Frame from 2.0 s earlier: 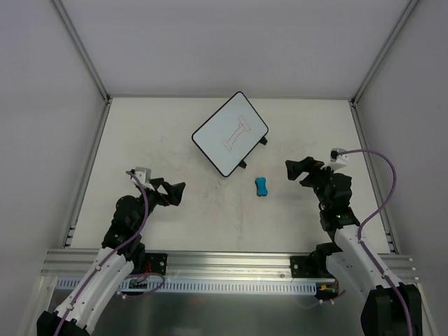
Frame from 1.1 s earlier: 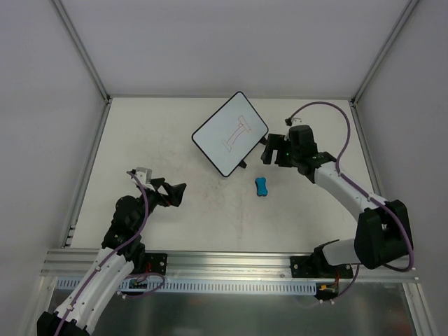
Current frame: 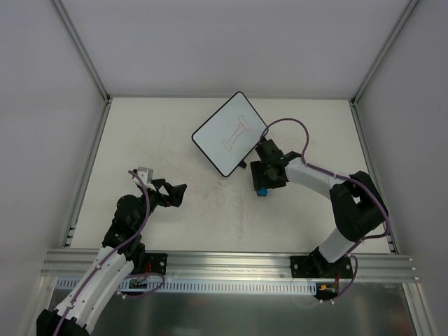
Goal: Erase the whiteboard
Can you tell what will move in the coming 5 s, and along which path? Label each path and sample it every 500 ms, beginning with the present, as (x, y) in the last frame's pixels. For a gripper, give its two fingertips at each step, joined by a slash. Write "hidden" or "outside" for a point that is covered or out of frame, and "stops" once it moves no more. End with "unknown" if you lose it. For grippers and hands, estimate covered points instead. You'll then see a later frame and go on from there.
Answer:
blue bone-shaped eraser: (261, 187) (261, 187) (262, 187) (262, 186) (262, 186) (252, 161) (244, 136) (247, 115) (243, 113) (239, 113) (239, 113)
left gripper: (187, 185)/(165, 180) (187, 185)/(165, 180) (187, 185)/(165, 180) (187, 185)/(165, 180) (187, 185)/(165, 180) (191, 181)/(169, 174) (197, 172)/(175, 165) (202, 153)/(180, 145) (206, 146)/(185, 139) (209, 141)/(190, 135) (208, 141)/(193, 137)
right gripper: (256, 190)/(270, 188) (253, 186)/(268, 184) (254, 187)/(268, 185) (255, 187)/(268, 186) (256, 188)/(267, 186) (248, 167)/(256, 165) (242, 144)/(248, 141) (247, 120)/(250, 114) (243, 118)/(247, 112) (239, 117)/(244, 111) (238, 117)/(243, 111)

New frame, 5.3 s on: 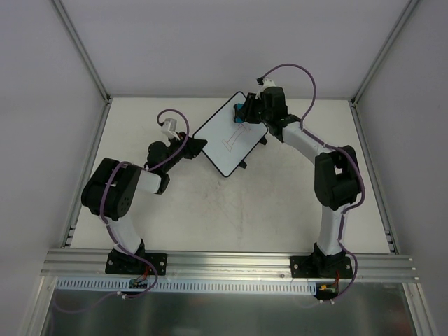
blue bone-shaped eraser: (239, 113) (239, 115) (239, 116) (243, 120) (245, 125) (240, 130) (230, 133) (241, 135) (238, 139) (224, 143) (217, 145)
right gripper: (238, 117)/(243, 111) (238, 118)/(243, 113) (238, 118)/(243, 115) (242, 121)/(248, 119) (243, 126)/(249, 125) (239, 131)/(244, 130) (229, 135)/(235, 132) (240, 135)/(245, 136) (236, 140)/(242, 140) (223, 145)/(229, 142) (216, 147)/(222, 143)

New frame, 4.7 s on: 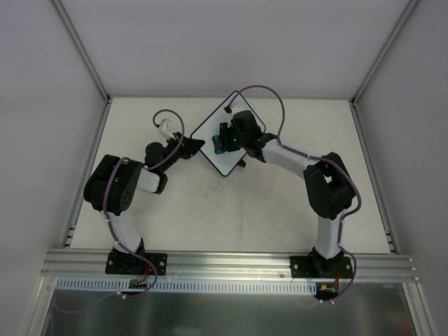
blue bone-shaped eraser: (218, 144) (216, 145) (235, 155) (253, 166) (265, 173) (268, 179) (270, 183) stops
left gripper: (205, 141)/(197, 139) (205, 141)/(197, 139) (205, 142)/(197, 139) (205, 142)/(197, 139) (205, 142)/(196, 139) (206, 143)/(196, 140) (207, 144)/(193, 139) (208, 145)/(188, 138) (200, 154)/(176, 146) (190, 167)/(167, 159) (183, 183)/(161, 175)
right gripper: (218, 147)/(223, 143) (216, 148)/(221, 144) (232, 159)/(240, 156) (249, 170)/(258, 168) (258, 175)/(271, 174) (258, 181)/(276, 179) (258, 184)/(279, 182) (258, 184)/(281, 182) (267, 186)/(282, 186) (277, 191)/(289, 192) (282, 196)/(294, 198)

